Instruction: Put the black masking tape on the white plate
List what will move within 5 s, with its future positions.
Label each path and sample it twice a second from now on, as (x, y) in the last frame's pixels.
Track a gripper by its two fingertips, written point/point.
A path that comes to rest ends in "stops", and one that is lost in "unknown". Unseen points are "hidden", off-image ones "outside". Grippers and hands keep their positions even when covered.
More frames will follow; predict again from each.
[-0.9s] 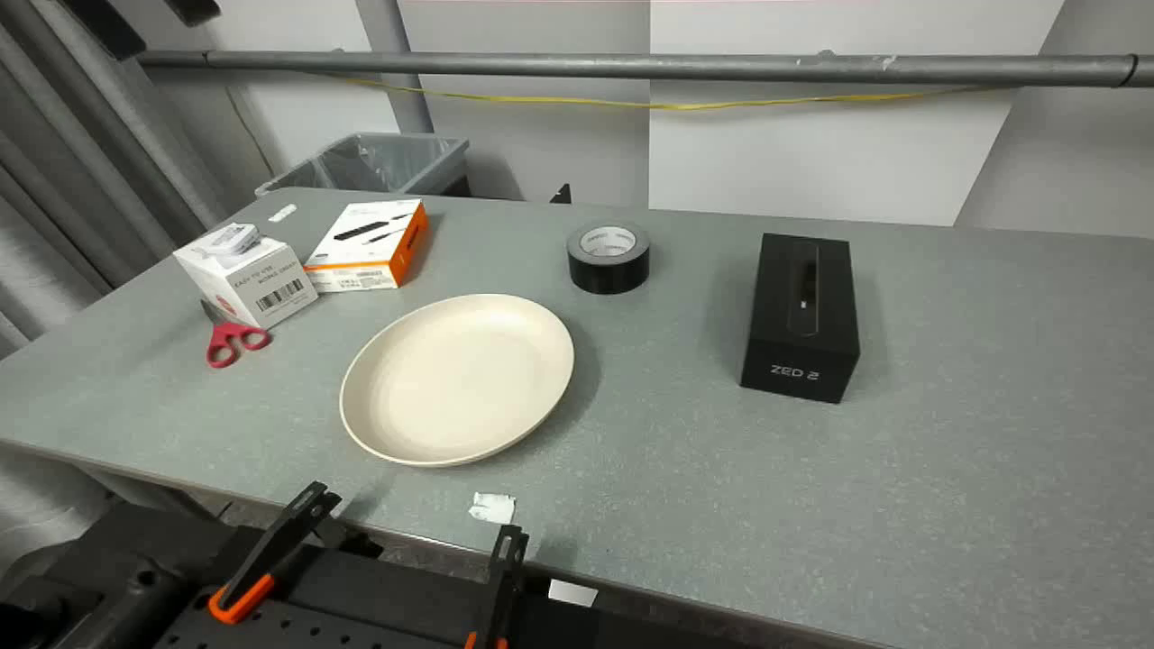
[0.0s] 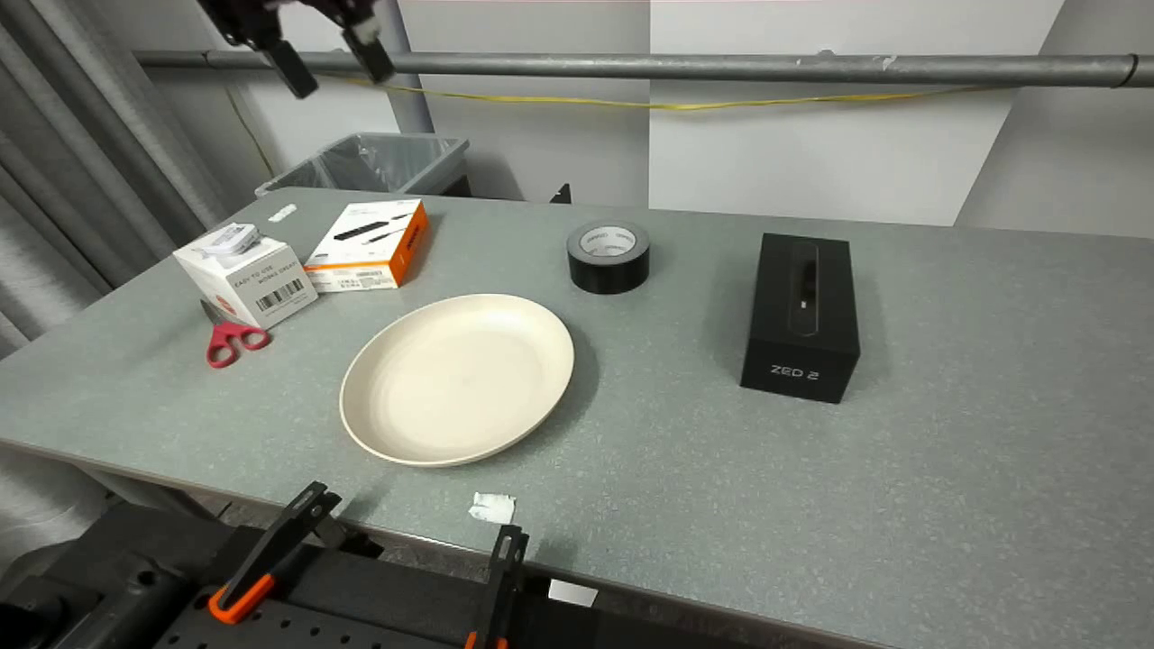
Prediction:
black tape roll: (608, 258) (608, 258) (608, 258) (608, 258) (608, 258) (608, 258) (607, 258) (603, 258) (588, 254) (542, 242) (488, 272)
black two-finger gripper: (305, 92)/(382, 76) (378, 114)/(450, 104) (440, 138)/(509, 135) (495, 164)/(562, 166) (516, 191)/(573, 197) (529, 213)/(585, 221) (543, 233)/(594, 242) (554, 239)/(585, 244) (548, 241)/(565, 243) (495, 232)/(513, 233) (434, 266)/(453, 266)

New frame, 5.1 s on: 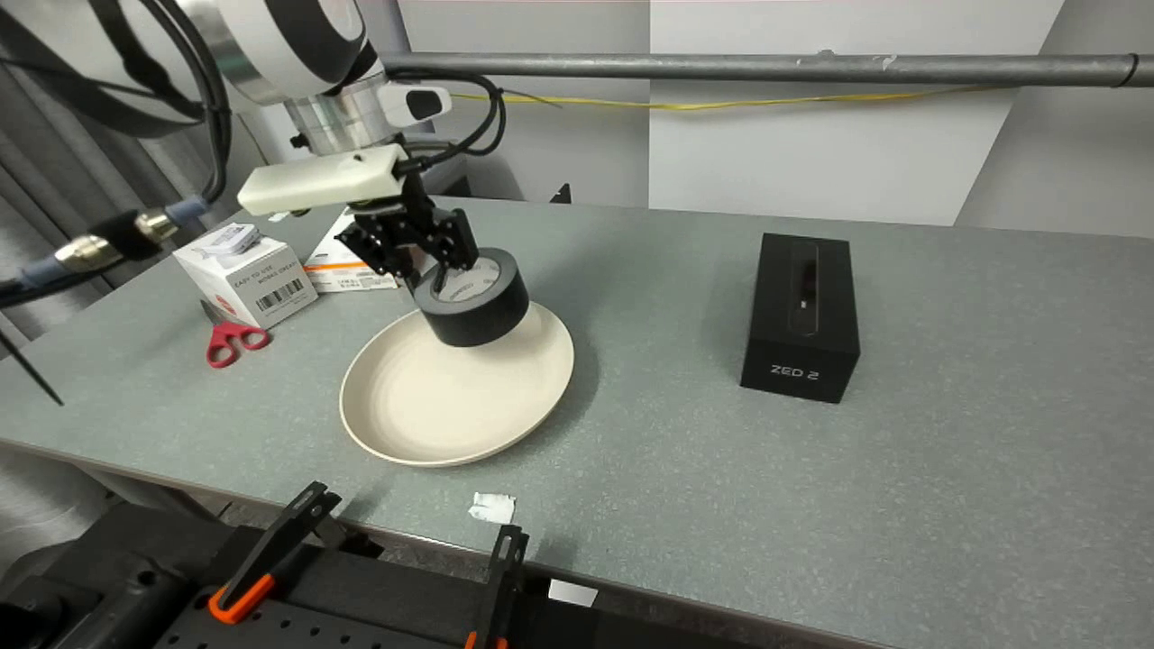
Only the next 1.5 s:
black tape roll: (471, 297) (455, 340) (463, 352) (463, 352)
black two-finger gripper: (415, 292)/(435, 292) (396, 338)/(418, 338) (407, 352)/(436, 350) (389, 343)/(459, 336)

